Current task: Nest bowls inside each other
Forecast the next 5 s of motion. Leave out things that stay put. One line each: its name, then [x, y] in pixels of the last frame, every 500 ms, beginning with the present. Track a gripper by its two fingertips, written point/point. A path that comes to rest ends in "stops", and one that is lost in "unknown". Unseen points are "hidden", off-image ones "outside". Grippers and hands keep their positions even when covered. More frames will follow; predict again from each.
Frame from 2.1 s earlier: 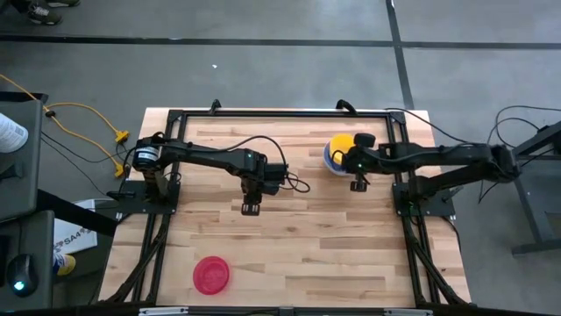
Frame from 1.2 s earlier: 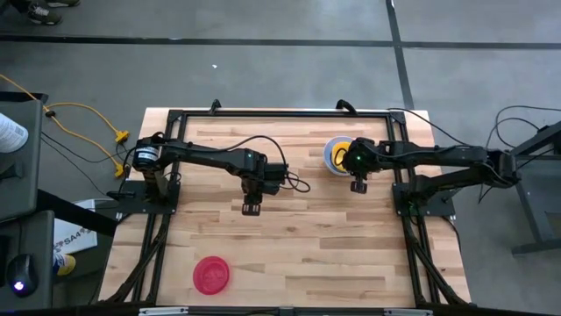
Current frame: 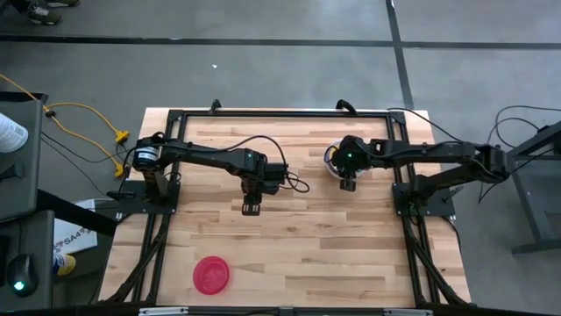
robot's left gripper: [256, 196]/[255, 201] [248, 194]/[247, 199] [241, 194]/[242, 199] [234, 216]/[237, 222] [225, 246]/[228, 252] [218, 256]/[221, 261] [196, 269]/[200, 274] [197, 263]/[202, 268] [195, 273]/[200, 277] stops
robot's right gripper: [334, 171]/[335, 164] [332, 180]/[333, 172] [332, 198]/[332, 189] [333, 210]/[332, 202] [334, 217]/[332, 209] stops

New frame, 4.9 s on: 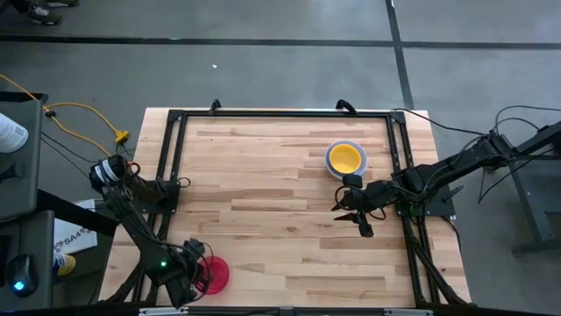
red bowl: [211, 275] [210, 282] [210, 277] [227, 261] [249, 230] [267, 200] [280, 197] [282, 197] [280, 204] [280, 214] [280, 214]
robot's left gripper: [195, 267]/[200, 271] [198, 272]/[199, 273] [198, 270]/[198, 270] [212, 255]/[212, 255] [243, 218]/[243, 218] [259, 185]/[259, 185] [271, 186]/[271, 186] [271, 184]/[271, 184] [269, 191]/[269, 191] [272, 200]/[272, 200] [272, 200]/[272, 200]
robot's right gripper: [334, 218]/[332, 211] [334, 218]/[332, 211] [334, 218]/[332, 211] [329, 222]/[327, 214] [322, 230]/[319, 222] [309, 230]/[305, 222] [303, 221]/[299, 214] [301, 218]/[298, 211] [302, 221]/[298, 214] [299, 224]/[295, 216] [299, 226]/[294, 219]

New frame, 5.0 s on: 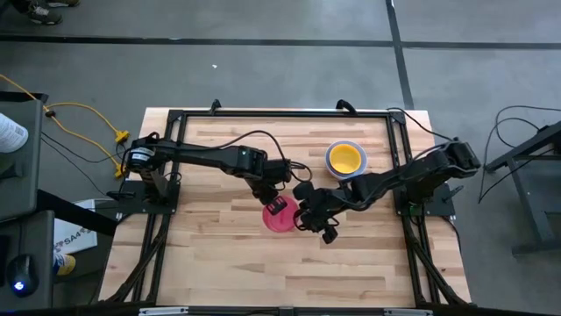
red bowl: [280, 214] [282, 213] [282, 214] [281, 214] [281, 214] [286, 213] [291, 211] [295, 214] [303, 199] [319, 176] [339, 161]
robot's left gripper: [272, 200]/[272, 200] [273, 201]/[273, 201] [272, 201]/[272, 201] [272, 201]/[272, 201] [272, 201]/[272, 201] [280, 198]/[281, 202] [280, 194]/[282, 201] [280, 191]/[282, 199] [279, 191]/[281, 198] [263, 188]/[265, 196] [255, 180]/[257, 188]
robot's right gripper: [299, 226]/[294, 219] [298, 224]/[294, 218] [298, 224]/[294, 217] [298, 224]/[295, 217] [297, 221]/[296, 221] [298, 224]/[298, 224] [301, 225]/[301, 225] [304, 228]/[304, 228] [312, 215]/[312, 215] [321, 191]/[321, 191] [339, 176]/[339, 176]

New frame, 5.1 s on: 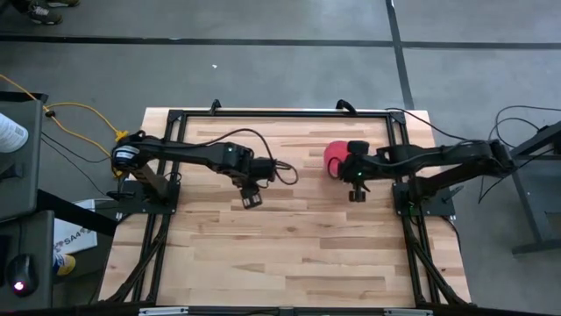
robot's left gripper: [253, 180]/[255, 188] [240, 185]/[243, 193] [238, 189]/[241, 196] [239, 190]/[242, 197] [240, 191]/[242, 198] [241, 193]/[244, 200] [241, 193]/[244, 200] [241, 193]/[244, 200] [250, 187]/[252, 194] [244, 187]/[244, 195] [242, 186]/[242, 193]
robot's right gripper: [340, 174]/[340, 174] [344, 165]/[344, 165] [344, 168]/[344, 168] [344, 170]/[344, 170] [342, 176]/[342, 175] [342, 177]/[342, 174] [335, 172]/[335, 167] [327, 170]/[328, 165] [335, 166]/[334, 161] [359, 162]/[358, 157] [354, 172]/[353, 167]

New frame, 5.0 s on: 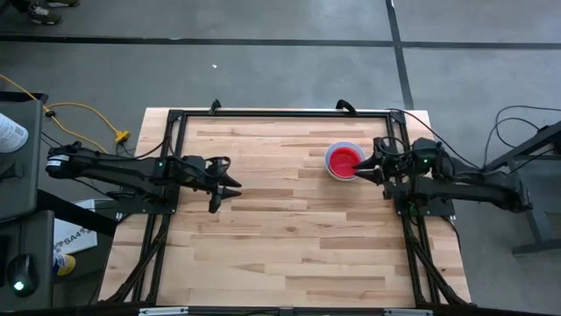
robot's left gripper: [242, 186]/[242, 193] [242, 187]/[242, 194] [239, 190]/[239, 197] [237, 192]/[237, 199] [236, 193]/[235, 200] [228, 193]/[228, 200] stops

